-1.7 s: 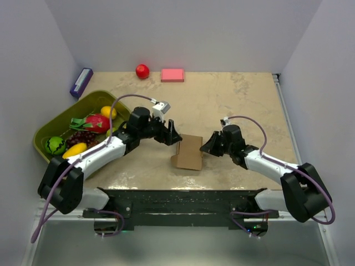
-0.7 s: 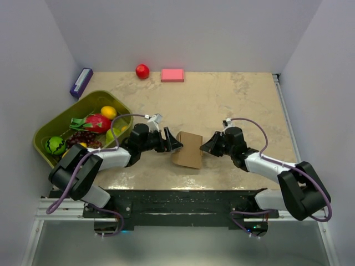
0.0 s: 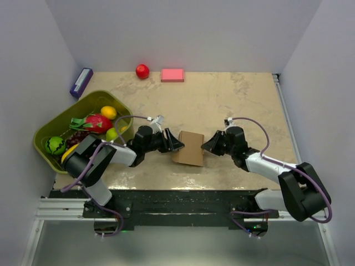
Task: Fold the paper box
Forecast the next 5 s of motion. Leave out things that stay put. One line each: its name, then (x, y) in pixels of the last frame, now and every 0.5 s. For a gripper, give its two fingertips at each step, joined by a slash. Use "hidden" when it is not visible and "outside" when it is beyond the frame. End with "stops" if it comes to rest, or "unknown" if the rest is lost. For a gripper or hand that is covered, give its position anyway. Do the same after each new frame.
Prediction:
brown paper box: (189, 149) (190, 148) (191, 147) (195, 145) (198, 144) (199, 145) (199, 146) (198, 145) (194, 146) (191, 147) (190, 148)
robot's left gripper: (178, 146)/(184, 145) (179, 146)/(187, 145) (176, 150)/(185, 149) (181, 146)/(189, 145) (185, 141)/(194, 142) (188, 136)/(197, 140) (191, 135)/(199, 139) (191, 136)/(198, 139) (185, 139)/(192, 139) (182, 142)/(187, 141) (180, 148)/(185, 146)
robot's right gripper: (202, 147)/(203, 147) (202, 146)/(203, 146) (203, 145)/(204, 146) (205, 148)/(205, 149) (207, 151)/(207, 151) (208, 150)/(208, 151) (208, 150)/(209, 150) (206, 148)/(210, 149) (202, 141)/(215, 138) (184, 163)/(200, 151) (180, 167)/(195, 154)

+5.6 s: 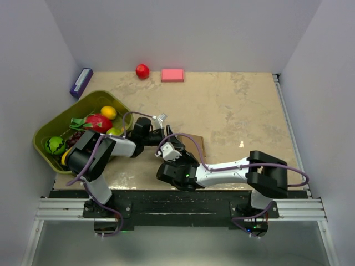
brown paper box: (191, 149) (191, 148) (192, 147) (191, 150) (188, 153) (185, 155) (183, 155) (189, 153) hidden (195, 153) (189, 147)
robot's left gripper: (179, 150)/(184, 147) (177, 151)/(185, 147) (181, 152)/(189, 150) (182, 154)/(189, 152) (179, 160)/(184, 156) (175, 165)/(180, 159) (175, 164)/(178, 158) (171, 154)/(177, 149) (159, 140)/(168, 141) (149, 130)/(161, 135) (144, 131)/(157, 137)
robot's right gripper: (183, 159)/(191, 153) (183, 159)/(189, 153) (183, 158)/(189, 153) (178, 163)/(191, 151) (177, 166)/(191, 154) (177, 168)/(190, 155) (178, 165)/(187, 156) (185, 163)/(193, 154) (187, 163)/(196, 153) (187, 157)/(195, 146) (182, 152)/(190, 139)

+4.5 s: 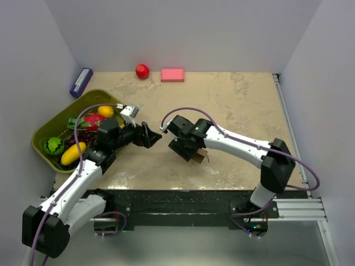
brown paper box: (195, 153) (189, 147) (189, 146) (188, 145) stops
robot's left gripper: (149, 130)/(161, 135) (144, 131)/(157, 137) (143, 132)/(157, 138) (151, 133)/(162, 140) (166, 125)/(176, 134) (170, 128)/(177, 134) (174, 131)/(176, 133) (176, 132)/(176, 132) (176, 130)/(176, 130) (178, 130)/(178, 130) (176, 134)/(176, 134)
robot's right gripper: (187, 157)/(195, 146) (182, 152)/(190, 139) (180, 148)/(191, 132) (180, 131)/(196, 117) (198, 143)/(213, 138) (194, 143)/(205, 141) (197, 145)/(201, 144) (198, 145)/(199, 145) stops

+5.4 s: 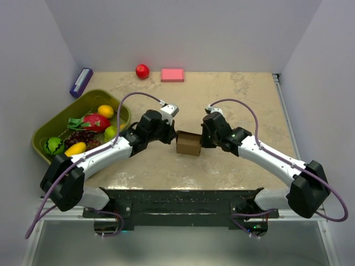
brown paper box: (189, 144) (190, 144) (190, 140) (191, 139) (191, 139) stops
robot's left gripper: (177, 135)/(177, 135) (177, 135)/(177, 135) (174, 135)/(177, 137) (172, 130)/(182, 135) (176, 127)/(185, 131) (180, 130)/(185, 132) (181, 129)/(186, 131) stops

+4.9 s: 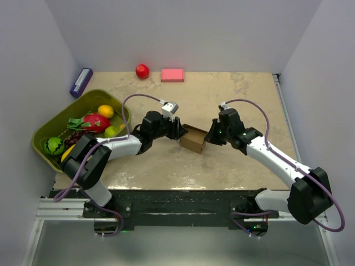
robot's left gripper: (182, 128)/(187, 131) (176, 127)/(185, 132) (176, 133)/(182, 136) (183, 133)/(184, 133) (185, 132)/(185, 133) stops
robot's right gripper: (206, 139)/(206, 139) (207, 139)/(207, 139) (207, 139)/(207, 139) (208, 139)/(208, 139) (209, 139)/(210, 139) (210, 135)/(218, 135) (195, 135)/(198, 135) (198, 141)/(200, 140) stops

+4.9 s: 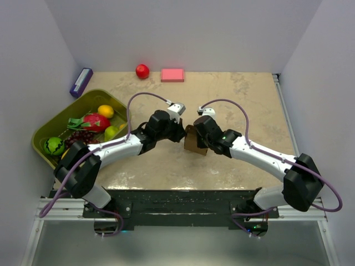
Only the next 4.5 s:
robot's left gripper: (186, 134)/(187, 134) (183, 136)/(186, 137) (179, 129)/(187, 135) (182, 126)/(187, 129) (185, 127)/(188, 128) (187, 127)/(187, 127) (186, 128)/(186, 128) (186, 129)/(186, 129) stops
robot's right gripper: (199, 140)/(201, 140) (199, 140)/(200, 140) (199, 140)/(200, 140) (199, 140)/(200, 140) (198, 139)/(200, 139) (198, 139)/(200, 139) (191, 142)/(199, 140) (186, 149)/(192, 147) (196, 137)/(198, 136) (199, 135)/(201, 135)

